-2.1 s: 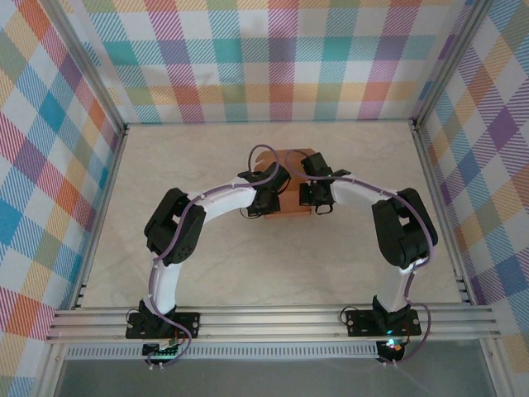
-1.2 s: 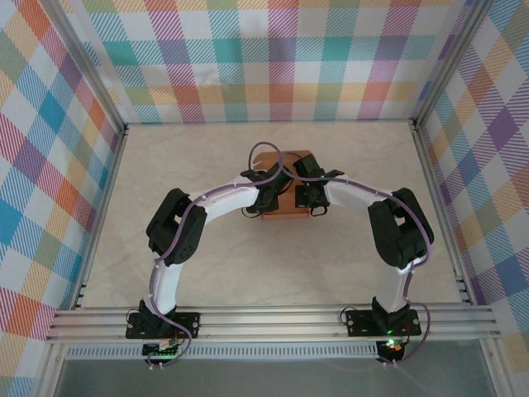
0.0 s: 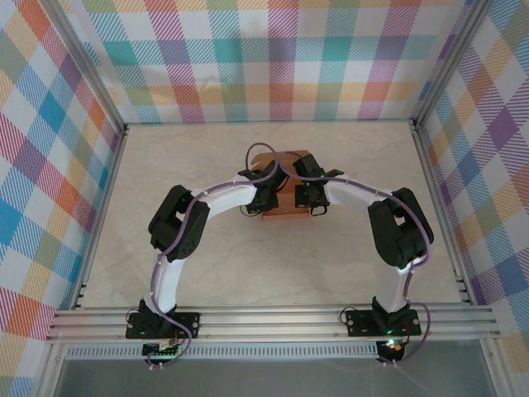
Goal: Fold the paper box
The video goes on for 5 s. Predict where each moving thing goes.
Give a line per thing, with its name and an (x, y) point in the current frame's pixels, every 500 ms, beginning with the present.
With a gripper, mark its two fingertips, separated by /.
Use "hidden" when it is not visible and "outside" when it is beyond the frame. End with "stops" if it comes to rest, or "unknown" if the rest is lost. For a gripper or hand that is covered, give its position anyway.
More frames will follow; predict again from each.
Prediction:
robot's left gripper: (259, 205)/(262, 204) (251, 204)/(264, 201) (240, 201)/(265, 196) (231, 181)/(259, 180) (244, 156)/(269, 164) (245, 159)/(265, 170) (247, 164)/(265, 172) (248, 155)/(260, 163) (254, 164)/(258, 168) stops
robot's right gripper: (306, 200)/(306, 200) (301, 201)/(311, 201) (297, 192)/(319, 190) (309, 168)/(329, 162) (302, 165)/(316, 159) (305, 165)/(309, 162) (307, 167)/(307, 167) stops

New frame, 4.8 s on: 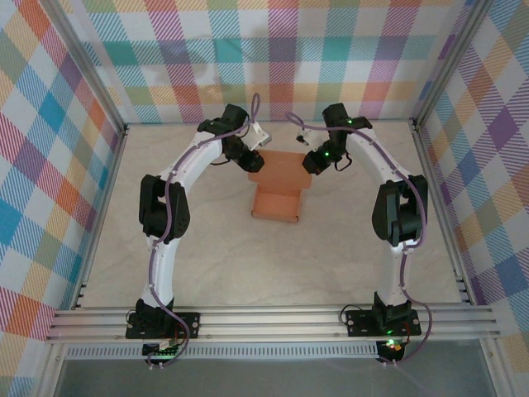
orange paper box: (279, 184) (279, 184) (279, 183) (279, 183) (279, 182) (283, 180) (287, 180) (288, 180) (293, 185) (293, 191) (295, 194)
robot's left gripper: (254, 162)/(259, 167) (253, 162)/(257, 166) (253, 164)/(253, 164) (254, 164)/(254, 164) (254, 164)/(254, 164) (254, 162)/(254, 162) (266, 165)/(266, 165) (266, 165)/(266, 165) (269, 172)/(269, 172) (273, 177)/(273, 177) (274, 184)/(274, 184)
robot's right gripper: (305, 169)/(305, 169) (305, 169)/(305, 169) (305, 169)/(305, 169) (305, 170)/(306, 168) (307, 169)/(307, 169) (306, 165)/(306, 165) (314, 168)/(314, 168) (312, 169)/(312, 169) (314, 174)/(314, 174) (317, 181)/(317, 181) (318, 187)/(318, 187)

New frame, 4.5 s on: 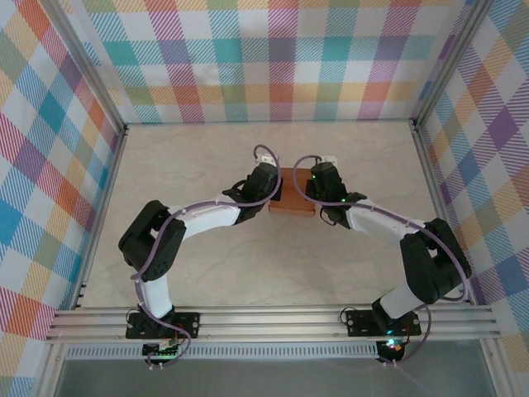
orange paper box: (293, 191) (295, 194) (296, 197) (298, 200) (301, 202) stops
robot's left gripper: (273, 177)/(273, 177) (274, 184)/(274, 184) (275, 186)/(275, 186) (275, 187)/(275, 187) (278, 199)/(278, 199) (279, 201)/(279, 201) (281, 201)/(281, 201) (281, 202)/(282, 202) (277, 206)/(292, 212) (266, 216)/(291, 230) (253, 182)/(281, 185)
robot's right gripper: (317, 181)/(317, 181) (318, 187)/(318, 187) (319, 189)/(319, 189) (320, 191)/(320, 191) (322, 205)/(322, 205) (314, 204)/(327, 203) (321, 200)/(347, 194) (323, 175)/(346, 177) (319, 189)/(341, 192) (318, 190)/(339, 194) (316, 191)/(336, 195)

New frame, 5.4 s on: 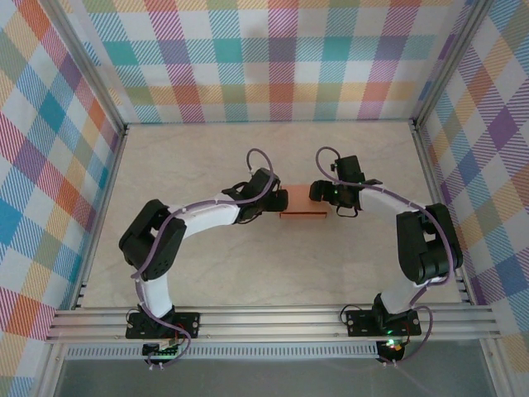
orange paper box: (303, 201) (303, 202) (303, 203) (305, 203) (303, 203) (300, 203) (296, 204) stops
robot's left gripper: (259, 197)/(282, 197) (264, 207)/(274, 207) (258, 204)/(272, 203) (271, 203)/(285, 202) (268, 203)/(284, 202) (269, 204)/(278, 201) (270, 204)/(275, 202) (269, 205)/(273, 203) (267, 204)/(270, 202) stops
robot's right gripper: (315, 193)/(335, 197) (315, 198)/(330, 201) (313, 196)/(331, 200) (313, 200)/(330, 204) (319, 193)/(336, 201) (316, 194)/(329, 205) (314, 192)/(325, 203) (314, 194)/(324, 205) (311, 197)/(320, 209) (311, 197)/(320, 209) (308, 199)/(313, 209)

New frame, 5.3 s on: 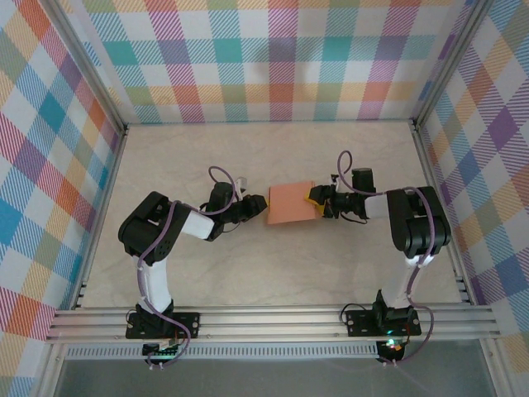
orange paper box: (293, 203) (295, 199) (300, 190) (305, 184) (306, 183) (304, 185) (302, 187) (293, 201) (283, 217) (280, 220) (276, 224)
robot's left gripper: (263, 204)/(267, 202) (258, 205)/(268, 199) (253, 186)/(275, 199) (279, 188)/(290, 215) (286, 179)/(291, 195) (288, 184)/(290, 193) (284, 189)/(287, 198) (272, 196)/(276, 206) (262, 219)/(264, 228) (258, 226)/(260, 235) (258, 226)/(260, 235)
robot's right gripper: (305, 197)/(309, 205) (305, 197)/(308, 204) (315, 185)/(317, 192) (320, 181)/(322, 188) (320, 179)/(322, 186) (321, 178)/(322, 186) (321, 175)/(324, 189) (337, 170)/(350, 176) (313, 201)/(329, 193) (300, 206)/(307, 201) (299, 209)/(303, 206)

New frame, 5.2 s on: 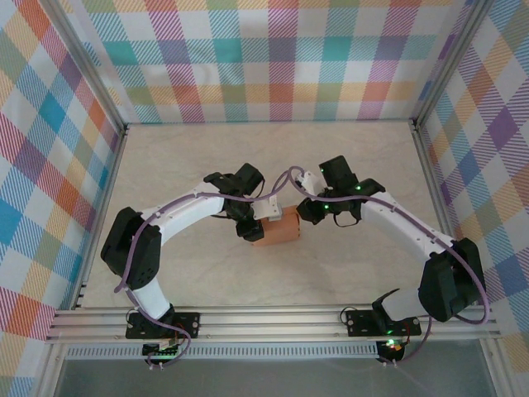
orange paper box: (275, 226) (275, 226) (275, 227) (277, 224) (275, 221) (273, 219) (271, 217) (270, 216) (268, 214) (269, 212) (270, 209)
robot's left gripper: (257, 226)/(259, 236) (257, 224)/(260, 238) (257, 212)/(265, 234) (259, 219)/(266, 235) (263, 223)/(265, 229) (263, 225)/(266, 231) (261, 218)/(271, 236) (238, 193)/(254, 200) (245, 206)/(252, 207) (250, 205)/(255, 205) (251, 204)/(256, 202)

